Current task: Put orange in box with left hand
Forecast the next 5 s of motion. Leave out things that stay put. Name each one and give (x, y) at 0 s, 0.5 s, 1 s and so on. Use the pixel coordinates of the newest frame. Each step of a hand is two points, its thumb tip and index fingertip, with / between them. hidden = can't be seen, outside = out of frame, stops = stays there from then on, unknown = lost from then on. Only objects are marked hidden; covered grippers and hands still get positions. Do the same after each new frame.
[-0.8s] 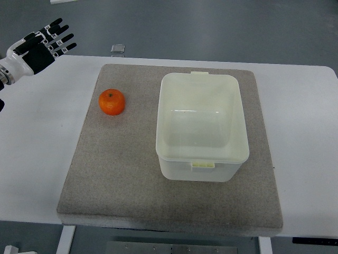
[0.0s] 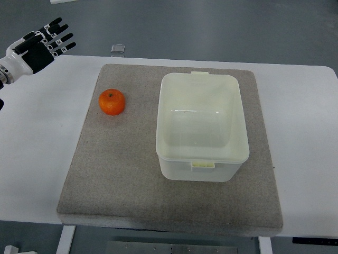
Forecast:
orange: (112, 102) (112, 102) (112, 102) (112, 102) (112, 102) (112, 102) (112, 103) (115, 68) (157, 73) (179, 92) (190, 107)
black and white robot hand: (42, 37)/(61, 19) (67, 46)/(66, 26) (88, 83)/(95, 44) (87, 103)/(108, 68) (95, 117)/(122, 86) (104, 118)/(127, 93) (106, 116)/(125, 96) (109, 83)/(131, 61) (146, 90)/(177, 67) (166, 107)/(199, 88) (177, 120)/(210, 102)

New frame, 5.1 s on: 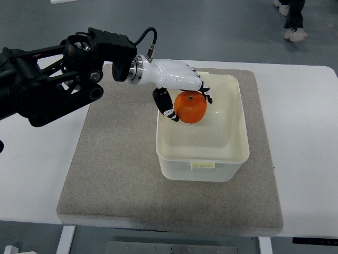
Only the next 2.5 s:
orange: (190, 107) (184, 127) stops
black and white robot hand: (177, 121)/(211, 102) (184, 110)/(227, 72) (162, 53)/(176, 0) (117, 53)/(132, 19) (87, 55)/(105, 32) (86, 56)/(104, 35)

